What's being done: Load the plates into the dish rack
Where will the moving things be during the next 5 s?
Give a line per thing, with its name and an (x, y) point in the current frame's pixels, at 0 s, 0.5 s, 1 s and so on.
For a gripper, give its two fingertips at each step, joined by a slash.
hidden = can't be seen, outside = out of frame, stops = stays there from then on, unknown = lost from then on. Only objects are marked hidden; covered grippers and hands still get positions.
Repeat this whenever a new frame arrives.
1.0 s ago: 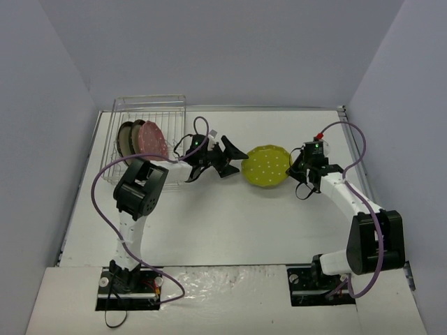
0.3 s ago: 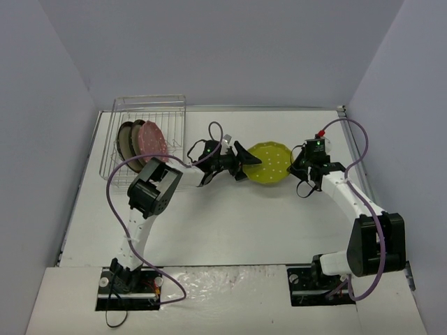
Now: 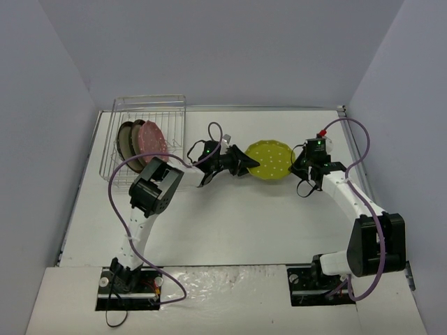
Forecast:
yellow-green dotted plate: (270, 160) (268, 165) (235, 151) (197, 134) (162, 128) (150, 134) (151, 134) (155, 135) (158, 138) (161, 143) (162, 146)
robot's left gripper: (258, 168)/(260, 164) (256, 169)/(258, 166) (243, 161)/(248, 160) (200, 133)/(206, 133) (150, 130)/(157, 130) (136, 135)/(142, 135) (137, 133)/(143, 133) (143, 135)/(149, 134) (145, 136)/(151, 135) (153, 145)/(158, 144) (152, 145)/(159, 144)
robot's right gripper: (290, 169)/(291, 170) (283, 160)/(295, 168) (285, 154)/(299, 163) (286, 154)/(301, 162) (286, 154)/(300, 162) stops

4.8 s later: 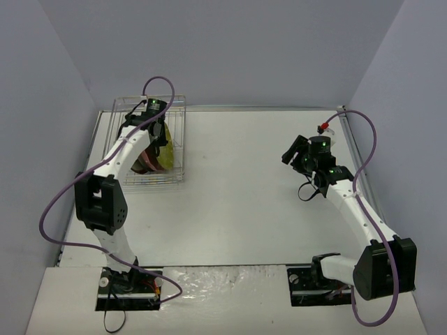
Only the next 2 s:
robot's left gripper: (153, 145)/(158, 145) (147, 142)/(158, 141) (143, 131)/(155, 129) (141, 124)/(156, 122) (147, 146)/(168, 145)
robot's right gripper: (284, 157)/(298, 164) (284, 156)/(298, 164) (284, 156)/(298, 164) (282, 156)/(297, 164) (280, 142)/(303, 151)

